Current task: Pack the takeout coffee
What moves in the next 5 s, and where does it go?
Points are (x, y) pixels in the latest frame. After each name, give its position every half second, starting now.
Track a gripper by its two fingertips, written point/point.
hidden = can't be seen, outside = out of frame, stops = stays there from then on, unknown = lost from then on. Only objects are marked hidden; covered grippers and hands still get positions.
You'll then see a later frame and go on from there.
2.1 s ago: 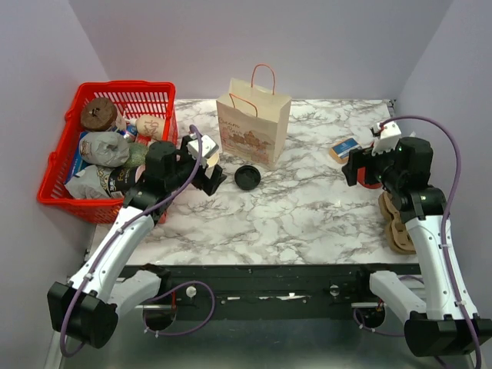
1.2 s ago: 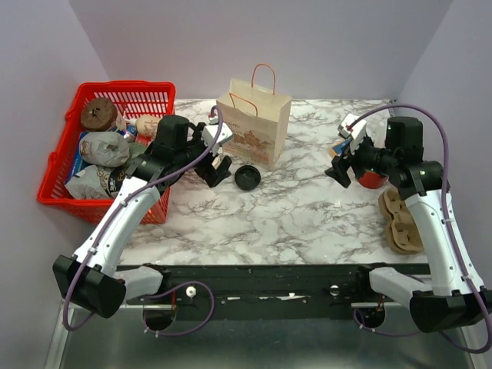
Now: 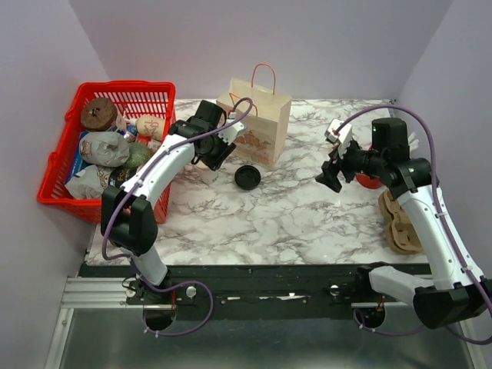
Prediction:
white printed paper cup: (206, 163) (205, 163) (202, 163) (200, 162) hidden hidden hidden hidden (271, 228) (267, 230) (267, 230)
white paper cup: (206, 165) (205, 165) (202, 165) (200, 165) (197, 162) (195, 160) (195, 160) (195, 160) (195, 160) hidden (195, 160)
robot's left gripper: (211, 160)/(219, 168) (211, 163)/(216, 168) (212, 166)/(213, 167) (207, 163)/(207, 163) (198, 143)/(198, 143) (232, 191)/(232, 191) (264, 220)/(264, 220) (271, 227)/(271, 227) (275, 214)/(275, 223) (234, 164)/(241, 175) (234, 159)/(241, 164)
robot's right gripper: (316, 178)/(329, 156) (316, 182)/(329, 160) (316, 184)/(329, 162) (316, 184)/(328, 162) (315, 183)/(327, 162) (316, 178)/(331, 157) (320, 171)/(341, 155) (320, 171)/(341, 156) (320, 167)/(342, 152) (320, 150)/(343, 135) (321, 149)/(343, 132)

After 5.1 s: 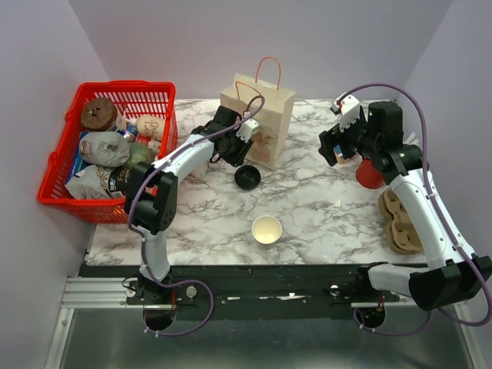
robot's left gripper: (235, 158)/(242, 164) (237, 161)/(243, 165) (235, 172)/(239, 175) (237, 170)/(241, 172) (242, 166)/(244, 167) (244, 166)/(245, 167) (245, 169)/(249, 171) (259, 177)/(263, 180) (262, 178)/(264, 179) (260, 181)/(262, 182) (260, 181)/(260, 181)
robot's right gripper: (320, 150)/(343, 133) (320, 150)/(342, 133) (319, 150)/(342, 133) (319, 154)/(341, 138) (319, 155)/(340, 138) (318, 158)/(339, 142) (317, 160)/(338, 143) (319, 166)/(340, 149) stops

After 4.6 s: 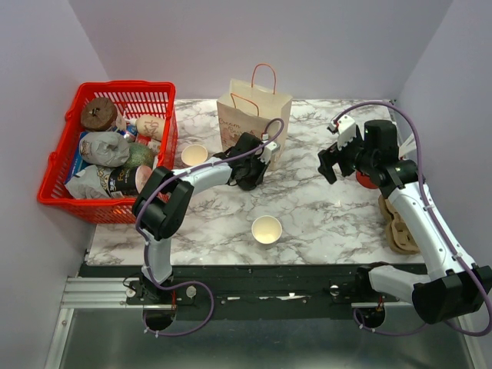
robot's left gripper: (260, 181)/(262, 182) (259, 179)/(259, 179) (251, 162)/(254, 165) (256, 175)/(262, 180) (260, 172)/(265, 177) (262, 176)/(265, 178) (263, 179)/(263, 179) (262, 180)/(262, 180) (258, 170)/(258, 170) (261, 175)/(266, 181) (265, 174)/(269, 179)

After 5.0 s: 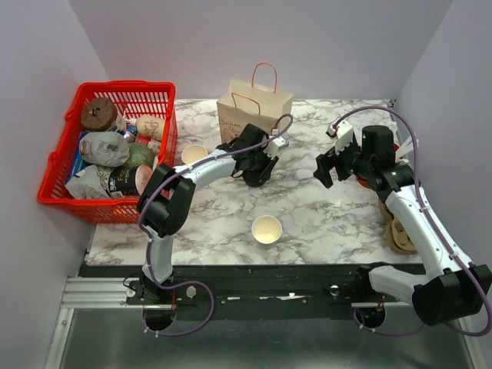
black plastic lid: (254, 175) (256, 174) (256, 173) (258, 172) (260, 193) (262, 216) (264, 222) stops
robot's left gripper: (266, 174)/(269, 178) (265, 178)/(267, 181) (266, 178)/(266, 178) (261, 168)/(261, 168) (266, 190)/(266, 190) (261, 213)/(261, 213) (265, 217)/(265, 217) (265, 218)/(265, 218) (266, 218)/(265, 218) (263, 211)/(264, 212) (260, 211)/(262, 213)
robot's right gripper: (315, 173)/(335, 157) (315, 174)/(335, 157) (315, 174)/(335, 157) (315, 174)/(335, 158) (303, 185)/(315, 165) (293, 221)/(293, 195) (280, 226)/(279, 198) (272, 228)/(271, 205) (270, 224)/(270, 207) stops

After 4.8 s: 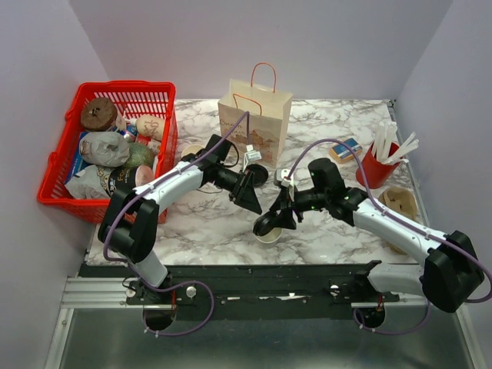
white printed paper cup: (268, 230) (267, 230) (267, 230) (267, 231) (267, 231) (267, 231) (267, 232) (264, 233) (253, 237) (245, 244) (238, 250)
black plastic lid: (265, 224) (264, 223) (264, 223) (263, 222) (264, 223) (265, 223) (266, 225) (263, 225) (251, 220) (247, 216) (245, 214)
robot's left gripper: (261, 209)/(263, 211) (260, 208)/(262, 211) (255, 208)/(259, 210) (250, 203)/(256, 206) (253, 204)/(259, 208) (255, 203)/(260, 207) (258, 205)/(264, 210) (259, 210)/(264, 215) (254, 207)/(260, 212) (254, 207)/(261, 213) (229, 194)/(237, 197)
robot's right gripper: (269, 225)/(269, 210) (267, 224)/(268, 212) (267, 223)/(267, 212) (267, 223)/(268, 214) (268, 225)/(269, 216) (267, 224)/(269, 216) (266, 226)/(270, 214) (265, 227)/(270, 214) (264, 226)/(269, 215) (264, 226)/(268, 214) (255, 226)/(252, 211)

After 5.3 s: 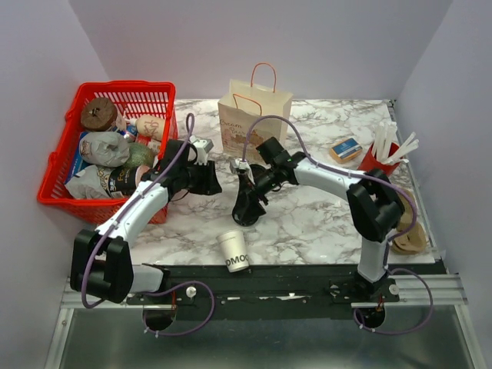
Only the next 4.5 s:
white printed paper cup: (234, 251) (225, 255) (222, 256) (227, 244) (271, 229) (283, 219) (286, 211) (288, 202) stops
robot's left gripper: (213, 188)/(223, 190) (203, 181)/(212, 181) (202, 180)/(211, 180) (201, 170)/(211, 171) (224, 166)/(232, 173) (222, 188)/(227, 198) (230, 203)/(232, 215) (244, 219)/(243, 226) (245, 222)/(243, 228) (244, 225)/(244, 227)
robot's right gripper: (240, 221)/(235, 208) (239, 240)/(231, 233) (232, 248)/(225, 242) (233, 243)/(233, 243) (280, 224)/(280, 224) (292, 214)/(292, 213) (293, 209)/(289, 196) (314, 158)/(328, 141) (319, 166)/(334, 151) (316, 168)/(330, 153)

